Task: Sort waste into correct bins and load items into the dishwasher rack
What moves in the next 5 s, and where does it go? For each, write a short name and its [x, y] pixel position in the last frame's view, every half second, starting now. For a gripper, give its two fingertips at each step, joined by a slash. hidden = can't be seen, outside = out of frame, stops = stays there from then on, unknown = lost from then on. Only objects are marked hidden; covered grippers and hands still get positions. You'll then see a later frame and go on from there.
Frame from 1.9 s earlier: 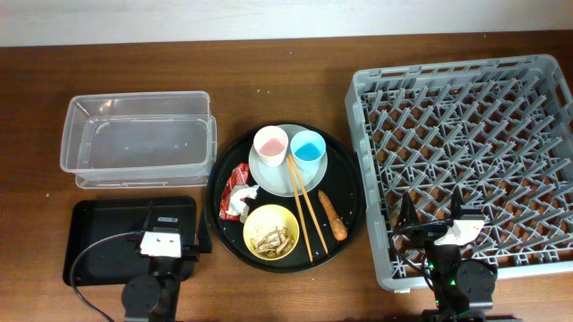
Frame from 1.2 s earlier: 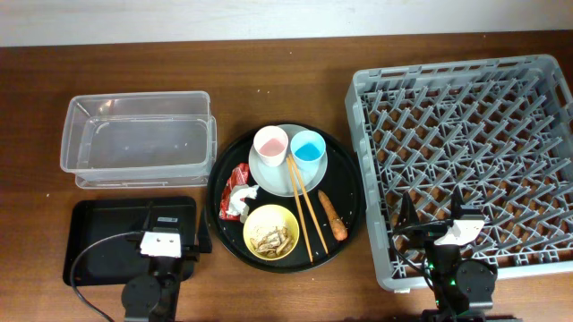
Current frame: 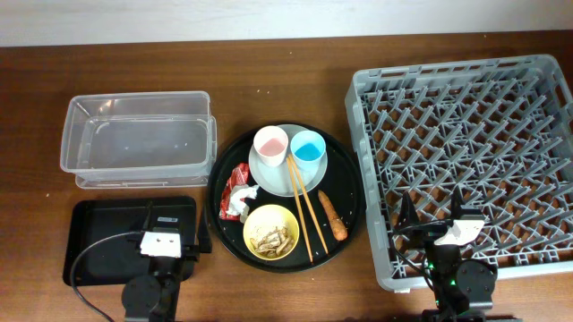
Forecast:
yellow bowl: [271, 232] [271, 232] [271, 232] [271, 232] [271, 232] [271, 232] [271, 232] [272, 228] [267, 218] [230, 213] [163, 221]
robot's left gripper: [152, 203]/[201, 206] [152, 203]/[201, 206] [152, 186]/[204, 193] [118, 188]/[181, 202] [195, 205]/[208, 203] [285, 218]/[295, 224] [287, 229]/[300, 238] [291, 238]/[299, 245] [290, 240]/[290, 240] [227, 218]/[227, 218] [140, 217]/[140, 217]

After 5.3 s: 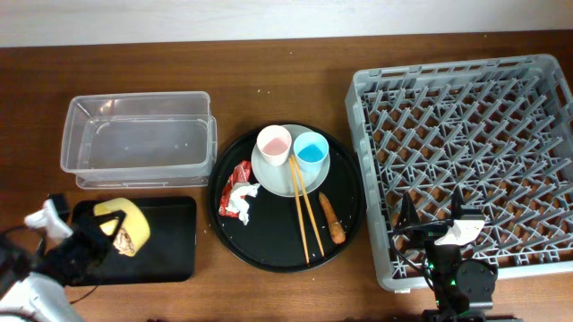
yellow bowl: [123, 225] [113, 218] [116, 217] [116, 215] [123, 212] [133, 206] [219, 191] [269, 206] [269, 222] stops
rice and food scraps: [120, 238] [116, 247] [121, 255] stops
crumpled white tissue: [241, 200] [241, 200] [241, 200] [241, 200] [241, 200] [241, 200] hidden hidden hidden [241, 200] [228, 180]
robot's left gripper: [126, 214]/[126, 214] [108, 206]/[108, 206] [113, 211]/[113, 211] [115, 209]/[115, 209] [118, 207]/[118, 207] [126, 205]/[126, 205] [227, 178]/[227, 178] [288, 223]/[288, 223] [277, 223]/[289, 230] [224, 180]/[243, 186] [233, 197]/[233, 197]

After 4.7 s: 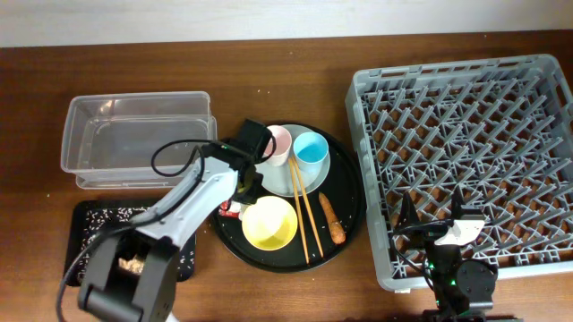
crumpled white tissue: [241, 200] [220, 167] [159, 154] hidden [141, 154] stops
red wrapper: [235, 190] [235, 190] [235, 190] [235, 190] [235, 190] [235, 190] [236, 190] [233, 177] hidden [175, 139] [175, 139]
robot's left gripper: [224, 188]/[242, 193] [235, 170]/[235, 170] [125, 133]/[163, 123] [164, 136]/[195, 131] [218, 165]/[247, 168] [226, 194]/[248, 196] [229, 187]/[248, 188] [238, 177]/[238, 177] [170, 122]/[170, 122] [182, 124]/[211, 118] [314, 177]/[327, 185]

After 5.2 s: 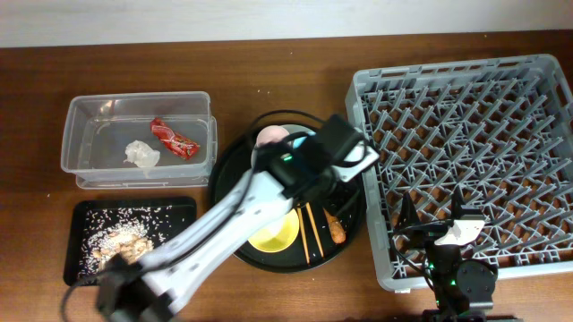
orange carrot: [332, 218] [332, 218] [332, 218] [332, 218] [332, 218] [331, 215] [327, 205] [308, 197] [197, 198] [155, 230] [154, 221]
robot's left gripper: [335, 184]/[344, 193] [337, 199]/[344, 206] [352, 178]/[352, 178] [347, 168]/[381, 169] [338, 217]/[352, 210] [328, 229]/[341, 220] [328, 226]/[334, 221] [289, 206]/[295, 200] [188, 201]/[192, 195] [143, 246]/[145, 240] [133, 234]/[143, 206]

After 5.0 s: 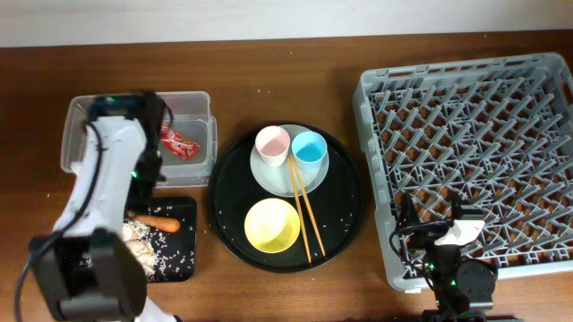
pink cup: [272, 145] [272, 145] [272, 145] [272, 145] [272, 145] [272, 145] [272, 145] [272, 145] [267, 128] [266, 102] [281, 97]
robot's left gripper: [131, 226]/[142, 196] [135, 163]/[147, 115] [183, 93]/[208, 84] [204, 105]/[233, 100] [203, 109]/[232, 104] [202, 109]/[232, 104] [199, 109]/[229, 104] [246, 128]/[267, 127] [259, 144]/[259, 144] [259, 80]/[259, 80] [298, 86]/[298, 86]
robot's right gripper: [407, 193]/[451, 195] [407, 193]/[451, 195] [415, 188]/[461, 188] [405, 107]/[427, 111] [373, 151]/[388, 151] [376, 162]/[382, 163] [370, 158]/[384, 159] [372, 119]/[407, 122] [369, 121]/[411, 125] [316, 106]/[332, 95] [314, 95]/[318, 84]

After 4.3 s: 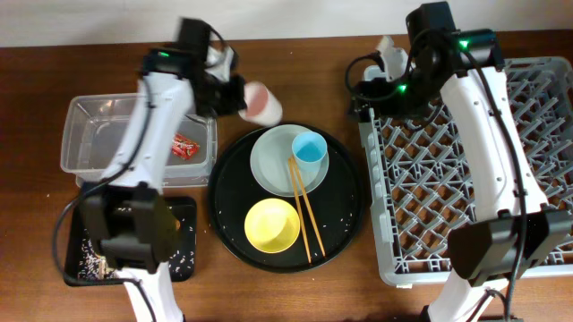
pink cup: [260, 104] [275, 99] [290, 94] [309, 92] [338, 106] [368, 120] [392, 133] [393, 138] stops
blue cup: [309, 150] [309, 150] [309, 150] [309, 150] [309, 150] [309, 150] [309, 150] [309, 150] [309, 136] [313, 93] [318, 89]
robot's left gripper: [246, 106]/[246, 106] [297, 86]/[297, 86] [299, 84]/[299, 84] [297, 83]/[299, 84] [247, 99]/[257, 98] [237, 105]/[249, 104] [239, 101]/[251, 101] [284, 125]/[301, 129] [295, 140]/[296, 141] [290, 79]/[290, 79] [319, 83]/[319, 83]
robot's right gripper: [342, 115]/[379, 113] [314, 100]/[324, 88] [314, 97]/[318, 88] [315, 99]/[320, 91] [386, 100]/[407, 101] [401, 122]/[423, 123] [391, 127]/[430, 130] [399, 118]/[443, 121] [399, 118]/[443, 121] [352, 113]/[379, 112] [333, 101]/[343, 93]

